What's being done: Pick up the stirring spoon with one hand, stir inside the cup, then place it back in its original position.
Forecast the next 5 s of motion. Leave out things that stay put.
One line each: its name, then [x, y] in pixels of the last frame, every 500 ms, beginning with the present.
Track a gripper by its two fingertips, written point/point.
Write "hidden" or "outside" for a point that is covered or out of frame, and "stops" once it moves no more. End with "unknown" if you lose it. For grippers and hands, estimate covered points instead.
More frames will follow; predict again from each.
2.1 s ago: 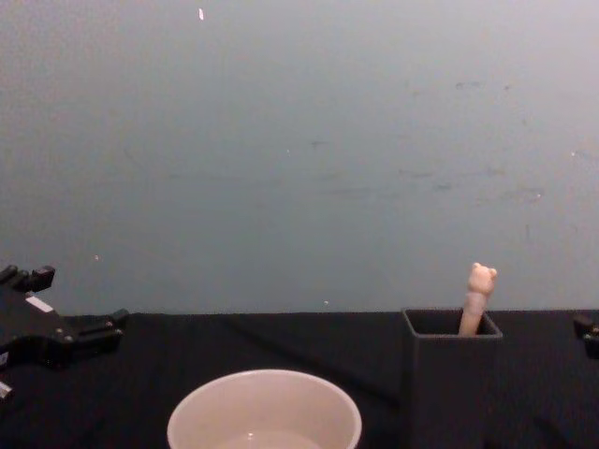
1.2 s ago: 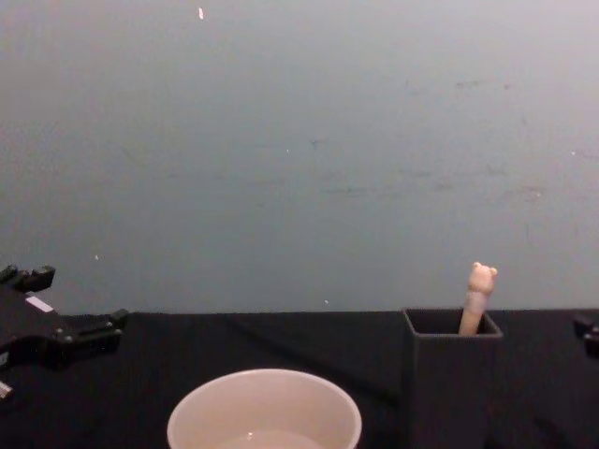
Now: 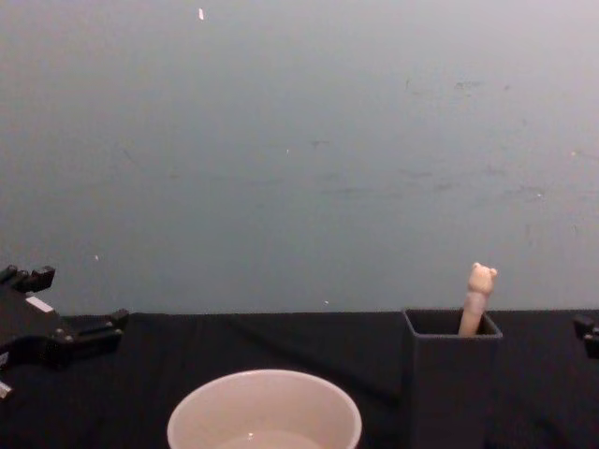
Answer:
metal spoon with beige bear handle: [464, 350] [464, 350] [464, 350] [464, 350] [464, 350] [464, 350] [464, 350] [464, 350] [456, 311] [463, 235] [426, 186]
robot's right gripper: [585, 325]/outside [570, 306]/outside [522, 313]/[579, 286] [463, 305]/[518, 286] [443, 293]/[498, 278] [444, 292]/[495, 278] [456, 288]/[484, 280] [467, 286]/[479, 282] [460, 247]/[472, 243] [487, 144]/[500, 140] [449, 90]/[461, 84]

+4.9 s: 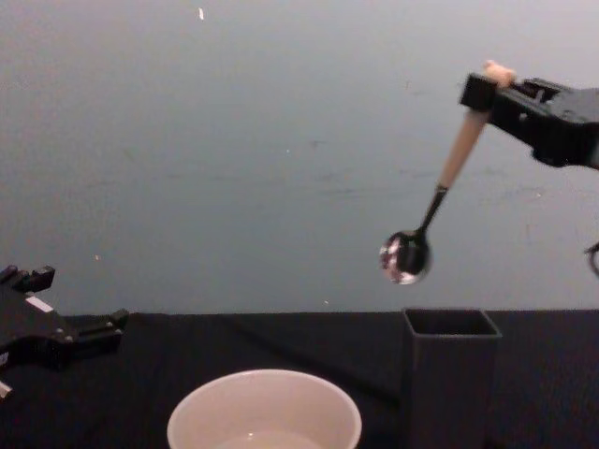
metal spoon with beige bear handle: [448, 175] [336, 232] [306, 323] [287, 366] [284, 377] [287, 387] [267, 401] [287, 386] [307, 370] [305, 388] [254, 381]
robot's right gripper: [472, 89]/[485, 85] [353, 142]/[365, 132] [294, 268]/[304, 253] [276, 304]/[287, 287] [283, 304]/[294, 289] [313, 315]/[323, 299] [257, 336]/[269, 319] [261, 299]/[273, 284] [291, 295]/[303, 281] [300, 321]/[310, 304] [243, 318]/[256, 301]

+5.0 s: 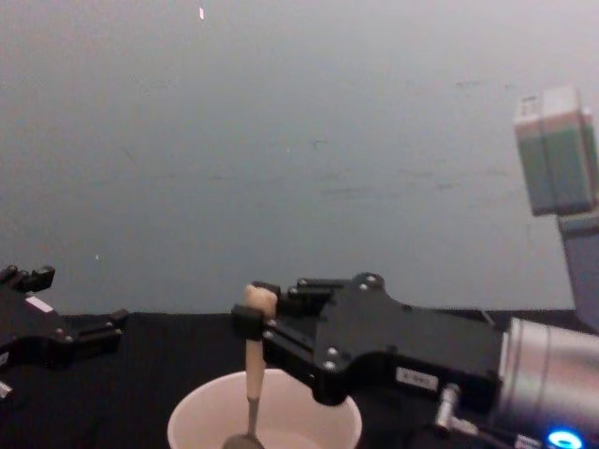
metal spoon with beige bear handle: [254, 381] [278, 358] [305, 368] [288, 394] [272, 363] [266, 370] [264, 386] [261, 401] [261, 367] [292, 340] [333, 268]
robot's right gripper: [243, 318]/[256, 301] [266, 293]/[278, 279] [303, 299]/[314, 284] [271, 336]/[282, 318] [248, 293]/[261, 278] [281, 287]/[293, 274] [306, 307]/[318, 292] [253, 336]/[266, 319] [250, 298]/[263, 283] [278, 285]/[291, 272] [328, 193]/[340, 181]

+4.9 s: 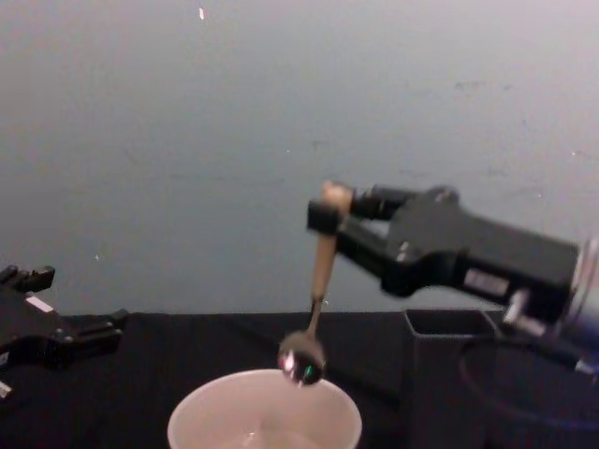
metal spoon with beige bear handle: [319, 284] [391, 205] [460, 190] [483, 225] [473, 275] [459, 332] [453, 356] [458, 353] [463, 350] [467, 348] [470, 347]
robot's right gripper: [314, 218]/[327, 206] [388, 104]/[401, 94] [487, 104]/[499, 94] [501, 138]/[513, 128] [473, 208]/[484, 198] [451, 279]/[462, 269] [449, 294]/[459, 284] [439, 298]/[463, 276] [428, 309]/[474, 267] [435, 252]/[487, 214] [514, 195]/[584, 171]

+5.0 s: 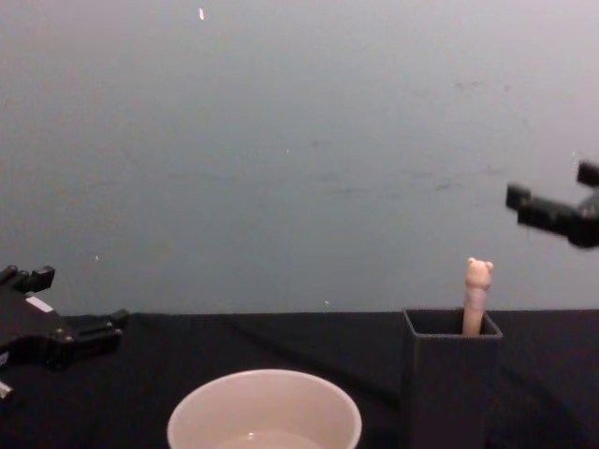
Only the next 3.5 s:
robot's right gripper: [514, 195]/[584, 171] [500, 309]/[566, 282] [498, 318]/[563, 290] stops

